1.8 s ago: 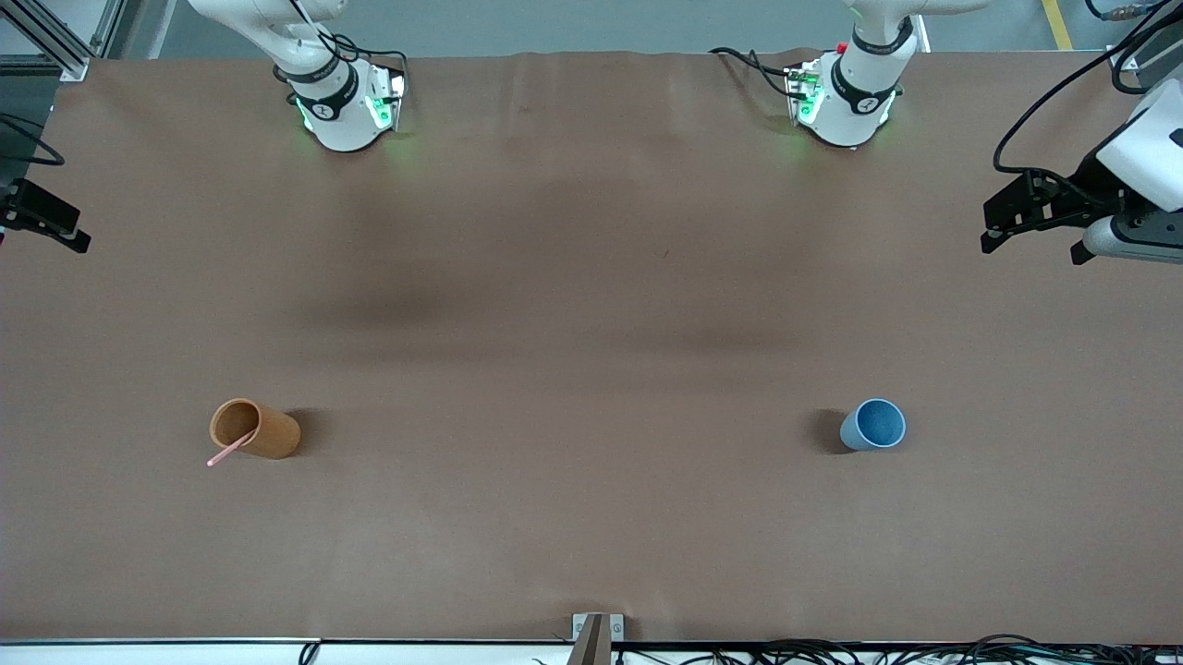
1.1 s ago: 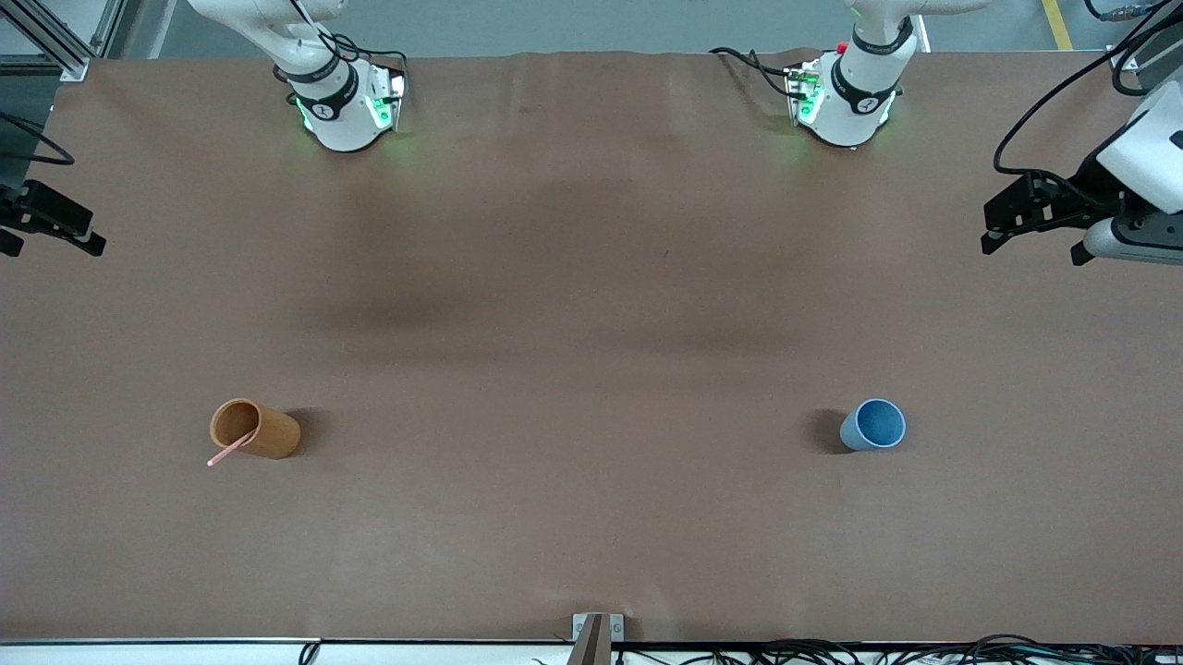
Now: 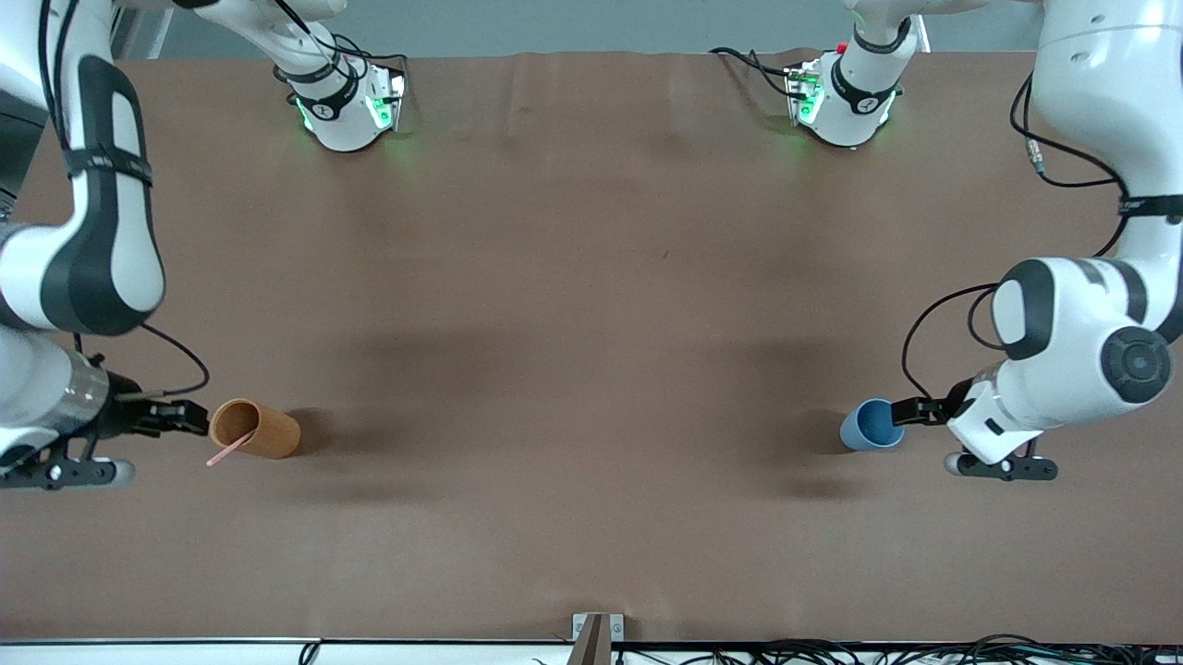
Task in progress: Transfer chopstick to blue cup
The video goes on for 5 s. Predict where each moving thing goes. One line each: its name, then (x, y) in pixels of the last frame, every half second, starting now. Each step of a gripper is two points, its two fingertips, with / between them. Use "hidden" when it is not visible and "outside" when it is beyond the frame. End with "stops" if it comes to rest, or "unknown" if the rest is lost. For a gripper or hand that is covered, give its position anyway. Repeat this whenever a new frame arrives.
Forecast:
pink chopstick: (240, 443) (241, 442) (242, 441) (236, 432) (193, 378) (154, 329) (163, 331) (280, 342) (487, 350) (606, 345) (617, 349)
blue cup: (872, 425) (864, 423) (856, 421) (834, 416) (725, 387) (626, 362) stops
robot's left gripper: (895, 422)/(950, 425) (876, 423)/(923, 425) (887, 424)/(897, 424) (851, 416)/(854, 416) (702, 364)/(704, 364) (643, 357)/(646, 356) (634, 363)/(641, 361) (645, 380)/(686, 365) (788, 377)/(850, 371) (950, 324)/(1028, 332) (986, 255)/(1071, 265)
robot's right gripper: (159, 433)/(203, 431) (191, 469)/(224, 467) (199, 468)/(217, 467) (205, 468)/(211, 468) (148, 437)/(155, 437) (82, 331)/(90, 331) (85, 327)/(93, 327) (202, 338)/(209, 338) (462, 343)/(469, 343) (592, 328)/(599, 328) (605, 331)/(611, 331)

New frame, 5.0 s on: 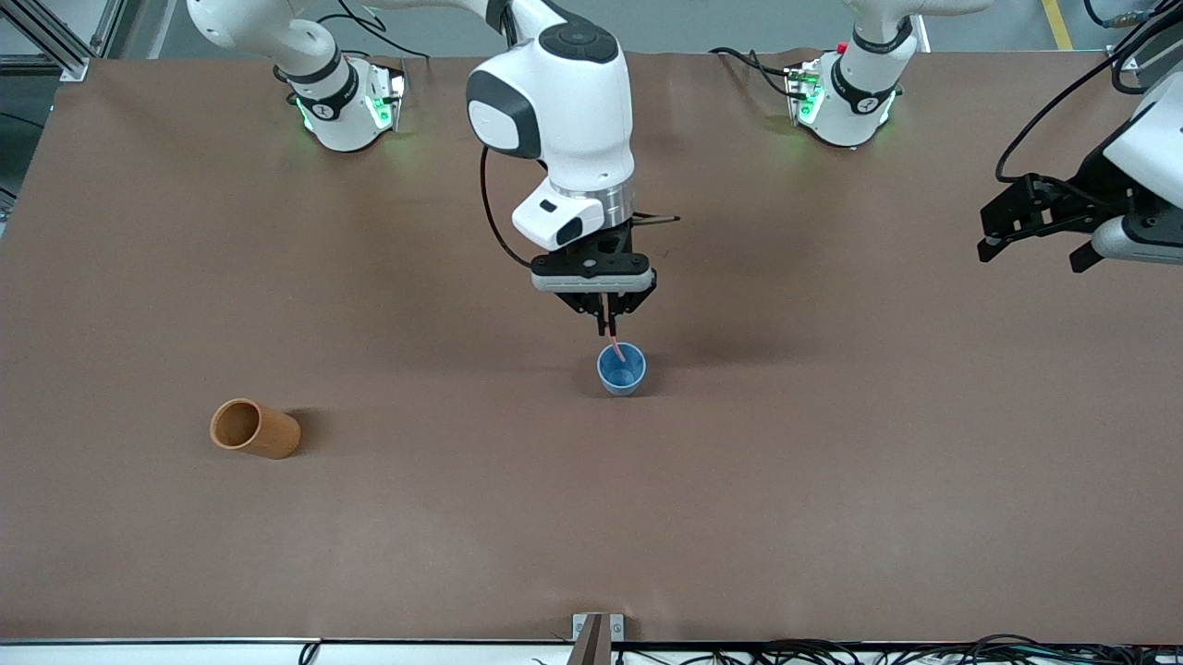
pink chopstick: (617, 349) (624, 362) (631, 373) (640, 381) stops
robot's right gripper: (605, 332)/(611, 332) (621, 351)/(628, 350) (608, 359)/(640, 357) (468, 360)/(538, 372) (266, 370)/(331, 393) (149, 345)/(212, 368) (61, 306)/(129, 327) outside/(67, 250) outside/(54, 230) outside/(67, 248) outside/(69, 247)

